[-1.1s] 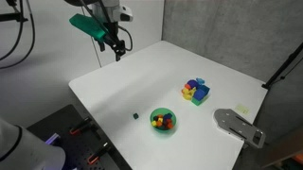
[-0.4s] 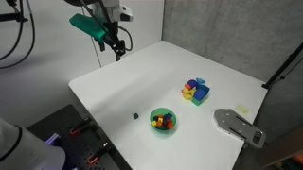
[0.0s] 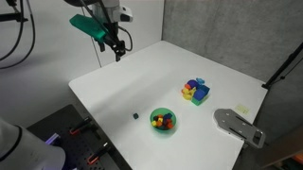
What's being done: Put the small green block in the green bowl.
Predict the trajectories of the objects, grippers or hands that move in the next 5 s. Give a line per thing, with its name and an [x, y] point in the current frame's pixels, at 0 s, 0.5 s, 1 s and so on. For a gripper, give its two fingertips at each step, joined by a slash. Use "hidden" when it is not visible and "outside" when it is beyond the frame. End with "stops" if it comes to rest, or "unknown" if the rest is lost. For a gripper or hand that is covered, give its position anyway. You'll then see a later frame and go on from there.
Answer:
small green block: [136, 116] [136, 116] [136, 116] [136, 116] [136, 116] [136, 116] [136, 116] [136, 116] [139, 109] [144, 103] [155, 102]
gripper: [117, 61]/[103, 52] [125, 68]/[113, 61] [133, 84]/[123, 77] [138, 96]/[130, 88] [141, 107]/[134, 98] [141, 116]/[134, 107] [139, 119]/[132, 111] [137, 119]/[133, 114] [138, 114]/[136, 112] [146, 100]/[144, 98] [161, 102]/[159, 99]

